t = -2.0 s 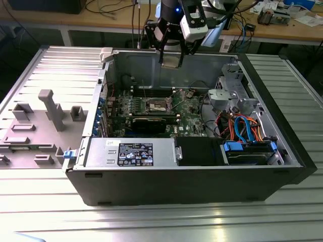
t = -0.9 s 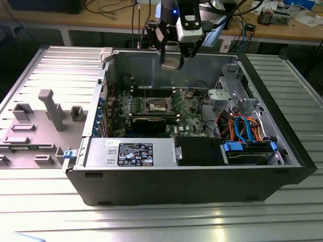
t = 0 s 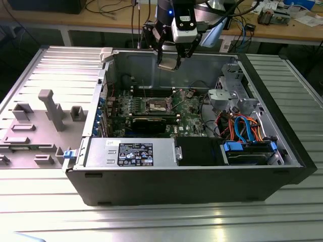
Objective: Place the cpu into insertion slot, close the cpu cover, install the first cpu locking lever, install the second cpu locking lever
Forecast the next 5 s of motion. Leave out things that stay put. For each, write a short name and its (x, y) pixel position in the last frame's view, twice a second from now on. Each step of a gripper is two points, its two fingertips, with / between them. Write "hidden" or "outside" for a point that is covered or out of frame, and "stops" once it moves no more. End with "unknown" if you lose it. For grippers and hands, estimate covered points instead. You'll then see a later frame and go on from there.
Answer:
gripper: (177, 66)/(161, 63) (175, 69)/(160, 65) (173, 69)/(158, 65) (173, 69)/(158, 65) (173, 70)/(158, 65) (173, 71)/(159, 65) (173, 72)/(160, 66) stops

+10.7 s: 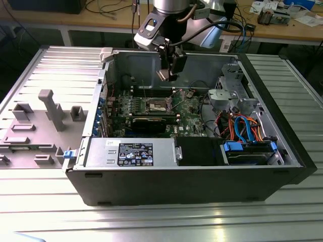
gripper: (171, 80)/(165, 70) (171, 80)/(165, 70) (171, 80)/(165, 70) (171, 80)/(166, 71) (171, 80)/(166, 71) (171, 81)/(166, 71) (170, 83)/(167, 73) (167, 85)/(166, 75) stops

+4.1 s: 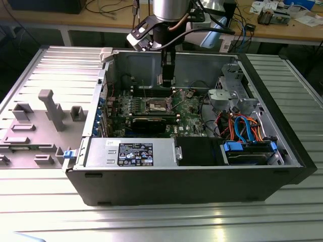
silver square CPU: (166, 80) (166, 80) (166, 80) (166, 81) (166, 81) (163, 84) (159, 88) (159, 90) stops
gripper: (166, 86)/(166, 76) (166, 86)/(166, 76) (166, 86)/(166, 76) (166, 86)/(166, 76) (166, 87)/(166, 77) (166, 89)/(165, 79) (160, 93)/(159, 84) (160, 95)/(159, 85) (159, 97)/(159, 87) stops

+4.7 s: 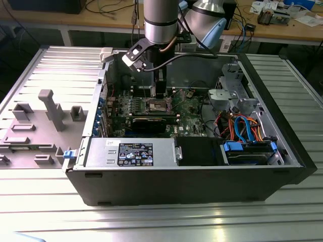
silver square CPU: (159, 92) (159, 92) (159, 92) (159, 94) (159, 96) (158, 97) (158, 98) (158, 99) (158, 100) stops
gripper: (159, 98)/(159, 88) (159, 98)/(159, 88) (159, 98)/(159, 88) (159, 100)/(158, 90) (159, 102)/(158, 92) (159, 103)/(158, 94) (159, 103)/(158, 94) (159, 104)/(158, 95) (159, 106)/(158, 96) stops

